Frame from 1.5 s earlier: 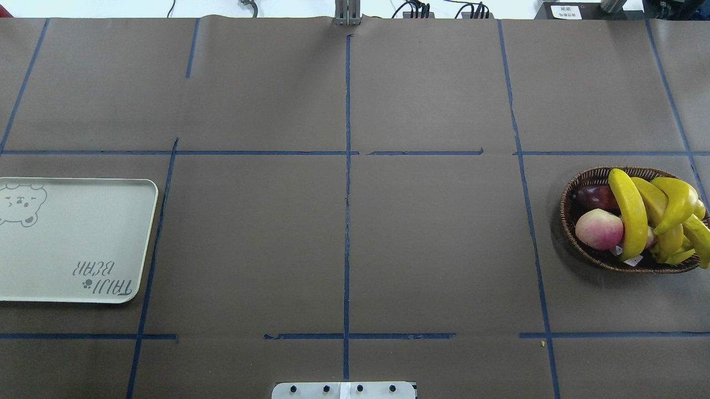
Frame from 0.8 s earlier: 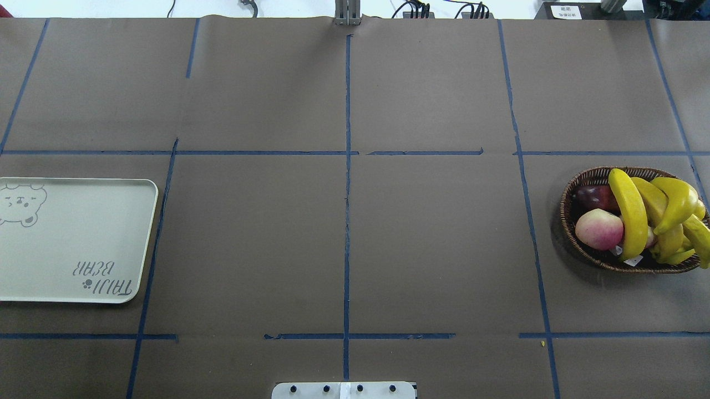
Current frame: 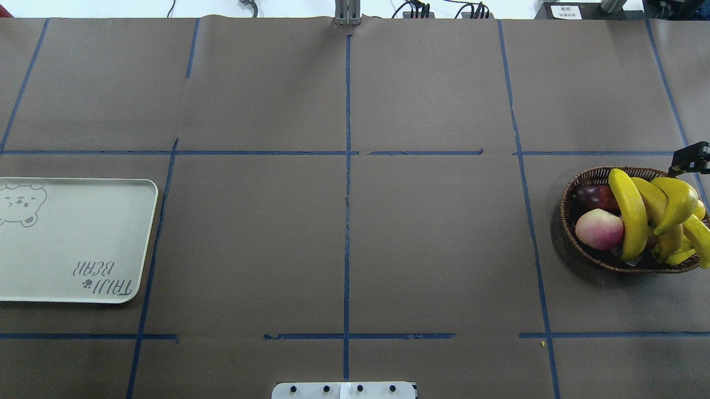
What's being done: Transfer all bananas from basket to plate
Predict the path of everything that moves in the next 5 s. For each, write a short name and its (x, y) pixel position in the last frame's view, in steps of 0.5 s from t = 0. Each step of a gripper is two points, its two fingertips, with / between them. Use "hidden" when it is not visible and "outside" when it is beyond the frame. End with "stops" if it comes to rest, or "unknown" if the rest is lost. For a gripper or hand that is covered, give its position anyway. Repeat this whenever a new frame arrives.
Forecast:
curved yellow banana: (676, 202) (676, 202) (676, 202) (675, 201) (674, 198) (666, 179) (655, 161) (620, 153) (566, 150) (518, 144) (466, 149)
robot's left gripper: outside outside outside outside outside outside outside outside outside/(4, 118) (50, 127)/(89, 108) (170, 149)/(207, 113)
robot's right gripper: (669, 173)/outside (672, 191)/outside (662, 194)/(699, 210) (659, 199)/(691, 213) (661, 198)/(680, 205) (661, 184)/(680, 189) (643, 170)/(661, 170) (598, 160)/(613, 158) (566, 160)/(580, 158) (513, 154)/(527, 153) (450, 152)/(466, 153)

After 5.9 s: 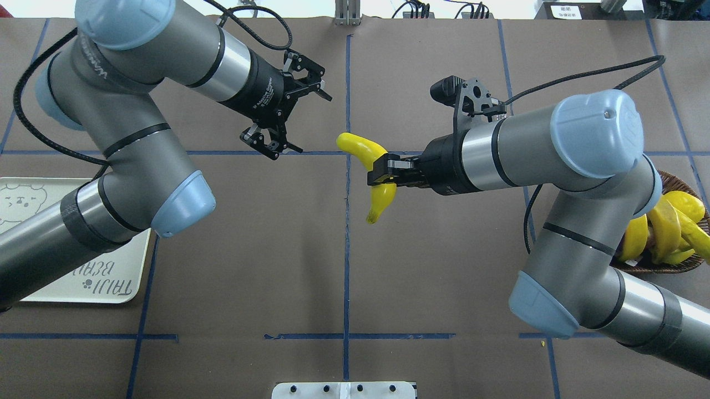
curved yellow banana: (375, 171) (359, 173) (354, 176) (353, 177) (349, 177) (316, 178) (215, 184) (114, 201) (36, 216) hidden (1, 217)
robot's left gripper: (299, 149)/(326, 103) (322, 168)/(348, 123) (329, 181)/(355, 137) (334, 176)/(356, 137) (343, 164)/(352, 148) (333, 162)/(342, 146) (214, 166)/(224, 153) (124, 176)/(137, 167) (35, 201)/(50, 194) outside/(3, 202) outside
robot's right gripper: (370, 178)/(387, 180) (352, 183)/(370, 185) (347, 183)/(365, 185) (345, 184)/(363, 187) (345, 185)/(363, 187) (347, 175)/(391, 182) (437, 159)/(483, 166) (496, 167)/(541, 165) (574, 167)/(617, 156) (586, 167)/(629, 155) (592, 171)/(635, 159)

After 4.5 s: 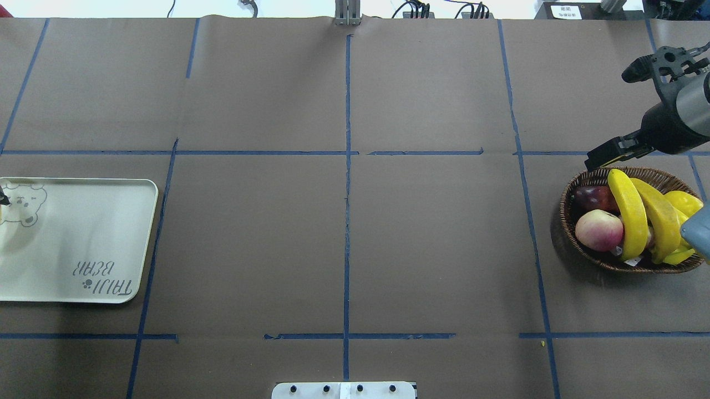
bright yellow banana: (694, 234) (694, 234) (694, 234) (694, 232) (693, 231) (692, 230) (692, 228) (691, 226) (689, 184) (686, 144) (619, 122)
robot's left gripper: outside/(7, 201) outside outside outside outside outside outside outside outside outside (12, 142)/(42, 127)
robot's right gripper: (586, 167)/(629, 155) (590, 170)/(634, 157) (628, 197)/(672, 184) (667, 230)/(708, 216) (694, 251)/outside (686, 253)/outside (685, 253)/(700, 236) (693, 248)/(704, 234) outside (688, 180)/(703, 170) (613, 150)/(628, 145)

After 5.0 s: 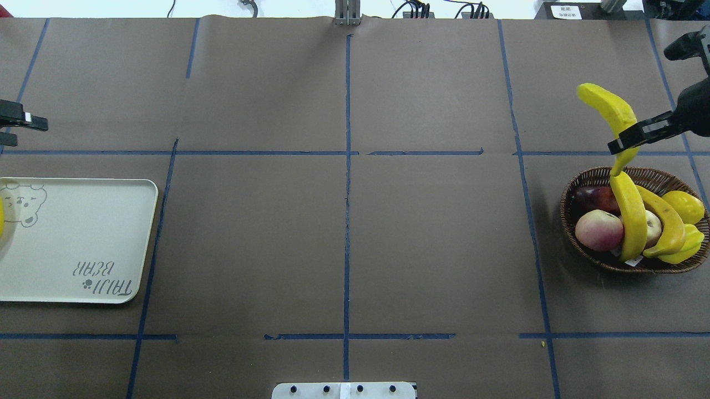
bright yellow banana: (616, 121) (513, 130) (423, 150) (354, 181) (342, 188) (332, 194) (321, 189) (293, 180) (219, 163) (115, 197) (56, 214)
robot's left gripper: (16, 141)/(45, 126) (128, 126)/(155, 99) (216, 136)/(244, 101) (288, 165)/(319, 128) (317, 188)/(349, 153) (335, 189)/(356, 168) (336, 183)/(349, 170) (304, 171)/(315, 158) (229, 153)/(239, 140) (126, 180)/(138, 170) (43, 208)/(57, 201)
robot's right gripper: (610, 150)/(625, 146) (501, 153)/(516, 153) (399, 177)/(414, 180) (334, 208)/(351, 209) (316, 218)/(333, 219) (312, 219)/(330, 220) (310, 220)/(337, 220) (319, 215)/(362, 217) (385, 187)/(427, 190) (468, 181)/(511, 173) (492, 183)/(534, 172)

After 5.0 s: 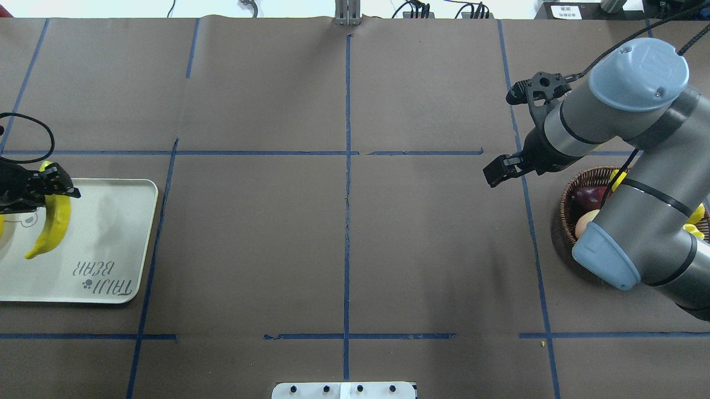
bright yellow banana: (54, 215) (24, 218) (12, 219) stops
darker yellow banana: hidden hidden hidden (667, 221) (667, 221) (667, 221) (667, 222) (668, 225) (674, 219) (684, 191) (678, 148)
robot's left gripper: (42, 208)/(56, 201) (8, 209)/(24, 202) outside/(13, 176) outside/(31, 152) (2, 161)/(38, 146) (2, 161)/(39, 146) (2, 161)/(38, 146) (2, 161)/(38, 146) (2, 161)/(38, 147) (5, 163)/(41, 149) (13, 163)/(48, 149)
robot's right gripper: (492, 183)/(534, 172) (492, 184)/(534, 172) (515, 180)/(557, 168) (612, 198)/(654, 182) (653, 216)/(698, 214) (659, 218)/(699, 226) (661, 228)/(696, 237) (653, 237)/(681, 243) (656, 240)/(678, 243) (691, 216)/outside (688, 174)/(709, 171)

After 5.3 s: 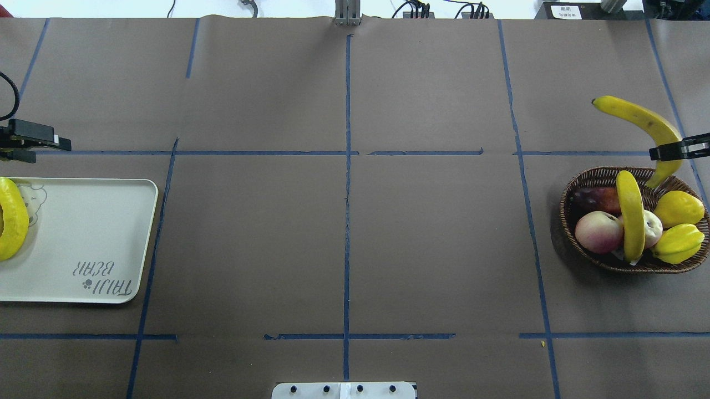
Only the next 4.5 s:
darker yellow banana: (650, 131) (571, 131) (470, 137) (422, 148) (379, 158) (349, 166) (336, 171) (336, 172) (324, 171) (299, 170)
robot's left gripper: (34, 158)/(67, 147) (82, 140)/(113, 125) (152, 137)/(181, 112) (220, 136)/(248, 98) (278, 148)/(306, 107) (310, 168)/(336, 126) (324, 170)/(348, 131) (333, 159)/(342, 143) (320, 156)/(329, 141) (266, 152)/(275, 139)
robot's right gripper: (651, 156)/(671, 152) (555, 155)/(573, 151) (470, 159)/(489, 157) (409, 174)/(430, 170) (359, 186)/(382, 182) (338, 189)/(361, 187) (334, 191)/(358, 189) (335, 193)/(359, 191) (330, 192)/(380, 189) (370, 175)/(419, 175)

